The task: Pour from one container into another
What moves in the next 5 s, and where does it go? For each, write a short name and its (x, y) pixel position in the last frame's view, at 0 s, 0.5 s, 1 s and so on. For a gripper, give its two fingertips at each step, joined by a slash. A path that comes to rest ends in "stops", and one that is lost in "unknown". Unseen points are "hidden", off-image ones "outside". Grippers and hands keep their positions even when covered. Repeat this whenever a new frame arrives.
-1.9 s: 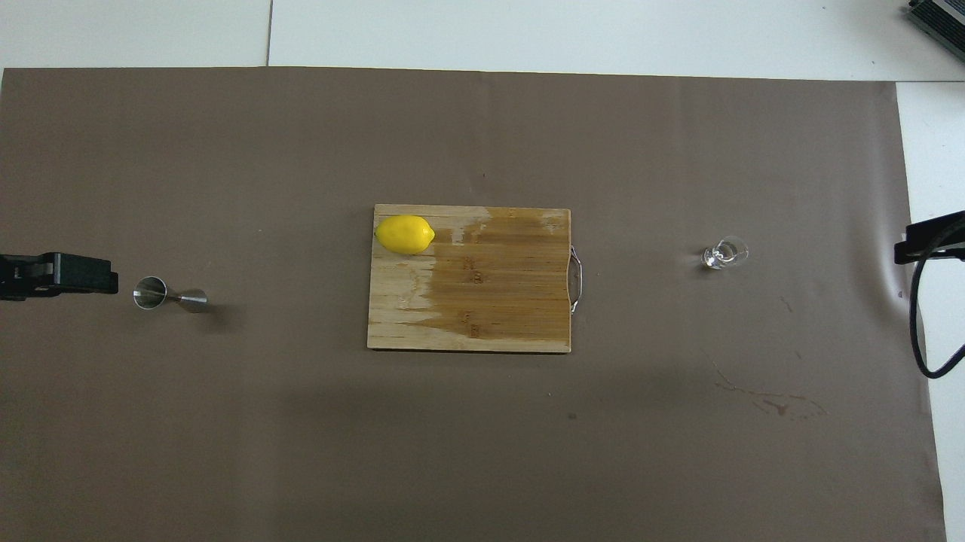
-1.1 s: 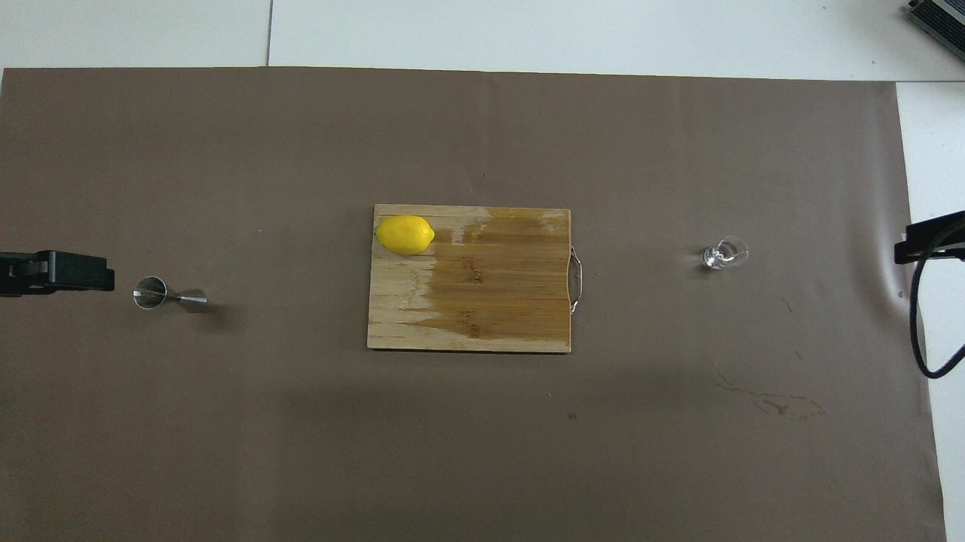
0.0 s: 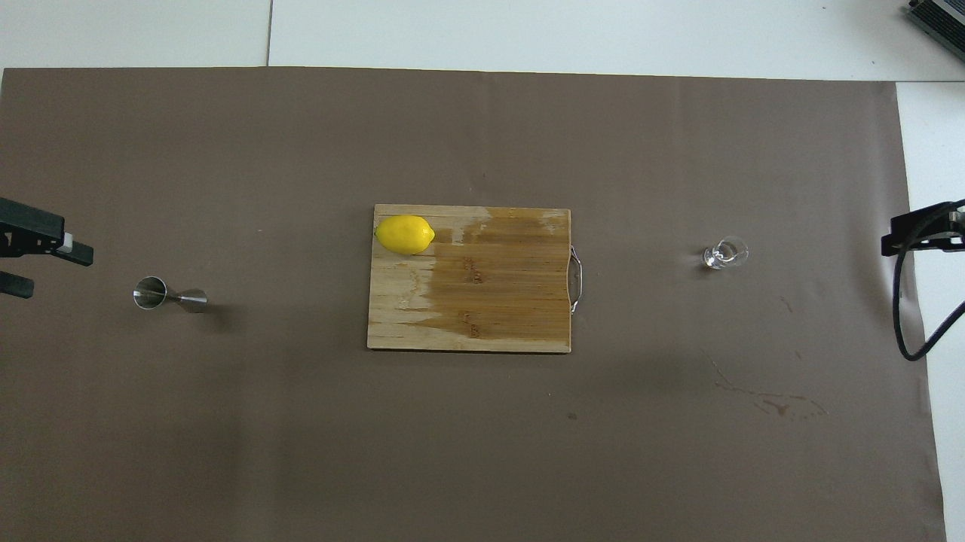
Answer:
robot's left gripper: (83, 258)/(25, 288) (97, 235)/(64, 279) (74, 244)/(58, 303) (84, 256)/(66, 317) (84, 256)/(75, 322) (107, 260)/(103, 326) (122, 262)/(119, 324) (131, 253)/(126, 313) (142, 253)/(138, 310) (151, 258)/(146, 314) (153, 257)/(149, 313)

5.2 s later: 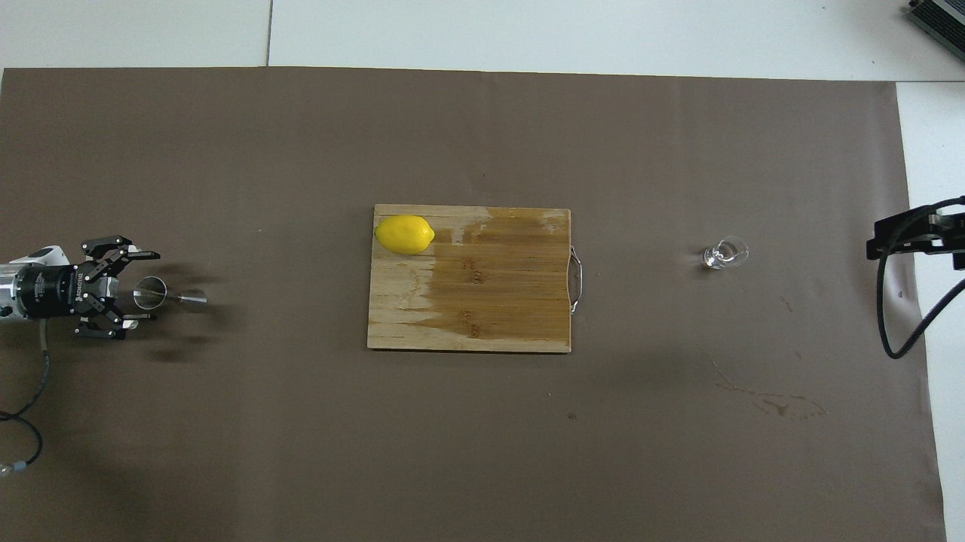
steel jigger: (169, 297) (169, 297) (169, 297) (169, 294) (169, 289) (169, 288) (169, 288) (170, 288) (180, 276) (223, 256) (318, 251)
robot's left gripper: (154, 257)/(150, 313) (154, 256)/(151, 313) (154, 254)/(150, 311) (157, 259)/(155, 303) (158, 261)/(156, 299) (160, 263)/(159, 295) (160, 260)/(158, 298) (162, 263)/(160, 294) (169, 256)/(167, 288) (216, 229)/(213, 265) (320, 222)/(317, 259)

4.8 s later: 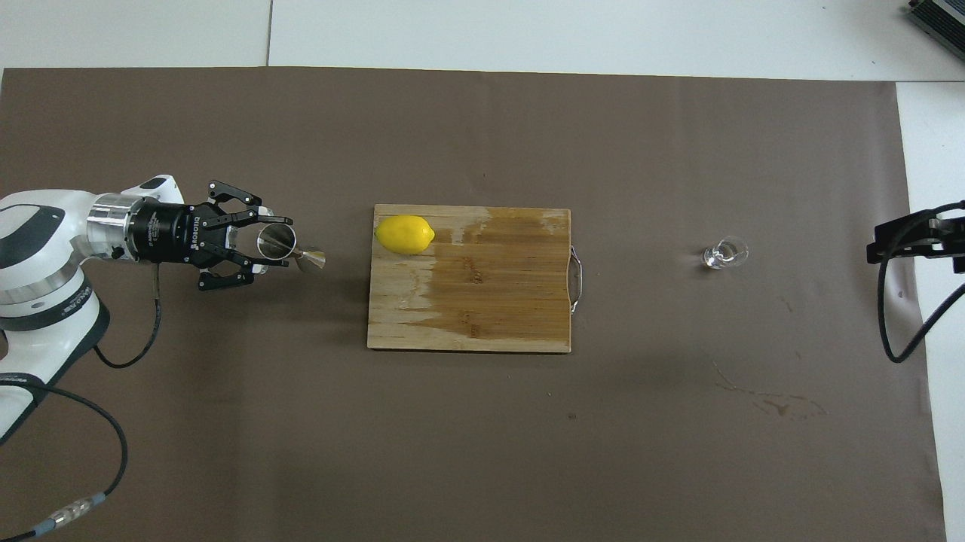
steel jigger: (288, 247) (377, 258) (443, 263) (464, 263) (475, 268) stops
robot's left gripper: (288, 222)/(284, 259) (381, 230)/(378, 267) (452, 237)/(452, 273) (467, 241)/(467, 275) (482, 248)/(483, 281) (483, 245)/(485, 277) (485, 243)/(486, 279) (474, 231)/(476, 289) (459, 226)/(461, 283) (407, 226)/(398, 285) (320, 230)/(293, 286)
robot's right gripper: (956, 262)/(875, 254) (956, 263)/(875, 254) (956, 263)/(874, 254) (956, 264)/(874, 255) (954, 265)/(873, 256) (953, 266)/(872, 257) (952, 266)/(871, 258) (952, 267)/(871, 258) (953, 252)/(873, 249) (925, 196)/(852, 210) (879, 184)/(831, 215)

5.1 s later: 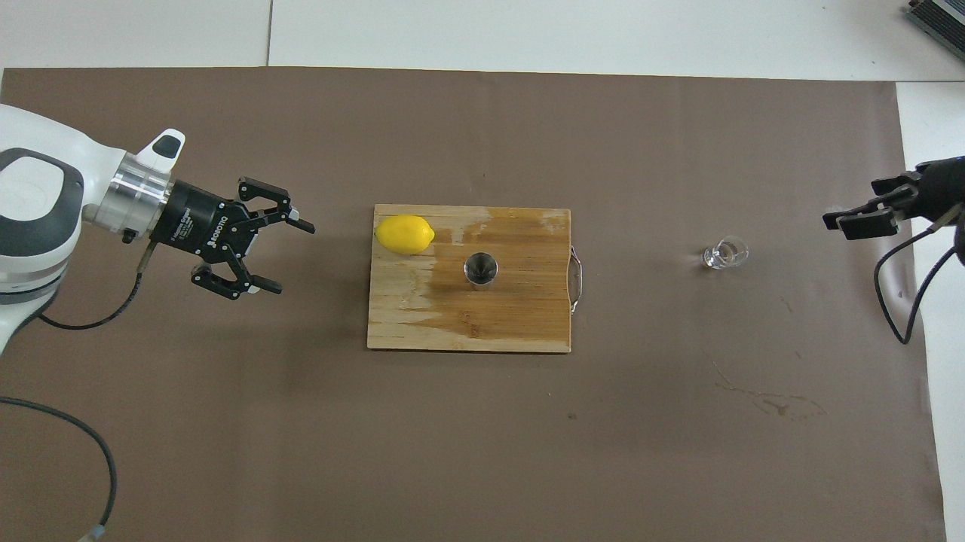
robot's left gripper: (310, 229)/(281, 284) (233, 222)/(174, 256) (187, 213)/(112, 217) (128, 252)/(48, 249) (104, 291)/(22, 288) (109, 299)/(29, 299) (112, 282)/(30, 284) (107, 251)/(25, 258) stops
robot's right gripper: (873, 188)/(828, 220) (851, 227)/(826, 273) (837, 237)/(818, 287) (785, 229)/(772, 280) (763, 232)/(751, 281) (741, 238)/(732, 287) (740, 233)/(732, 282) (732, 233)/(727, 283) stops

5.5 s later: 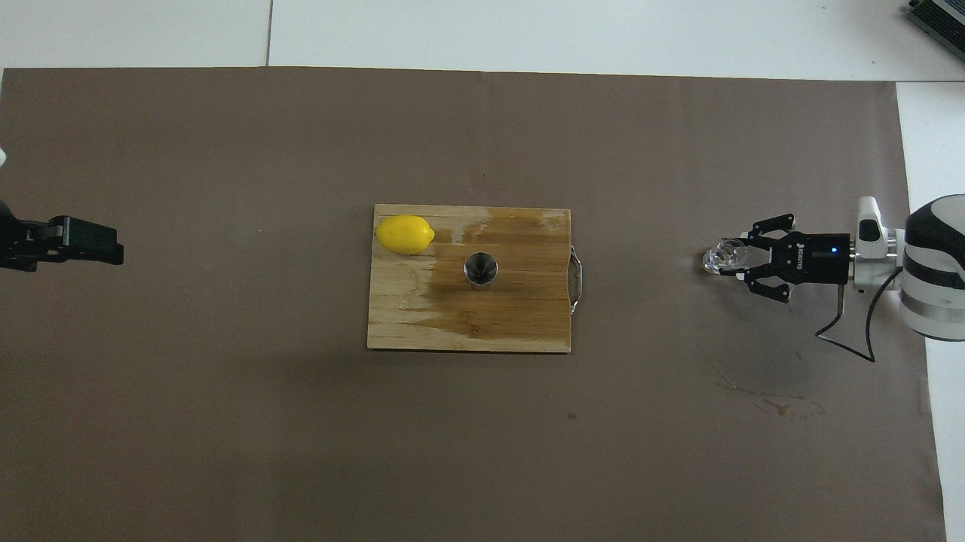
small clear glass: (725, 257) (732, 238) (725, 217) (690, 202) (630, 199) (594, 206) (561, 229) (524, 265) (520, 265) (514, 266) (509, 265)
robot's right gripper: (721, 243)/(719, 268) (728, 224)/(725, 250) (724, 194)/(720, 222) (687, 187)/(683, 216) (628, 186)/(623, 217) (584, 201)/(579, 232) (549, 229)/(544, 260) (530, 255)/(525, 285) (529, 257)/(520, 287) (523, 256)/(514, 287) (514, 253)/(504, 283)

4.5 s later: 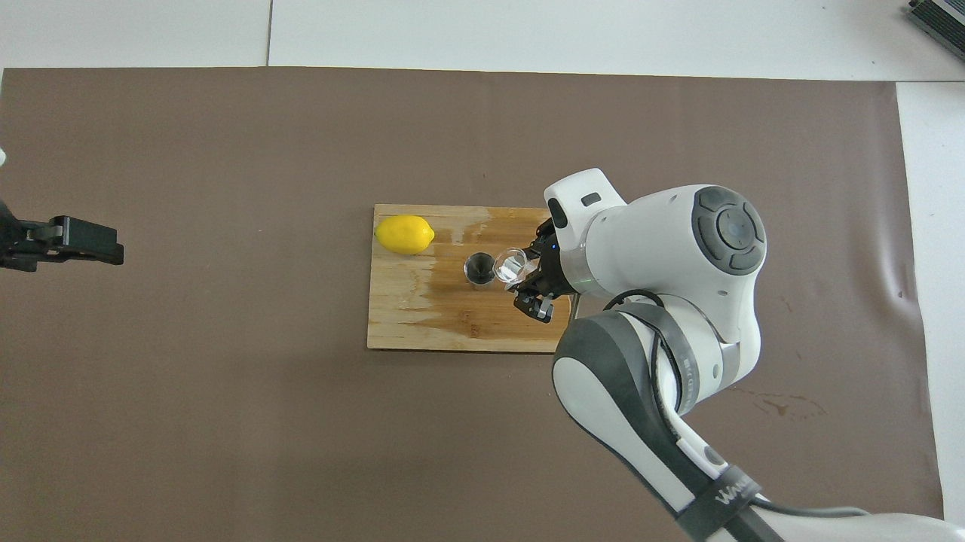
small clear glass: (514, 267) (509, 265) (504, 265) (499, 264) (498, 263) (492, 265) (493, 265) hidden hidden hidden hidden

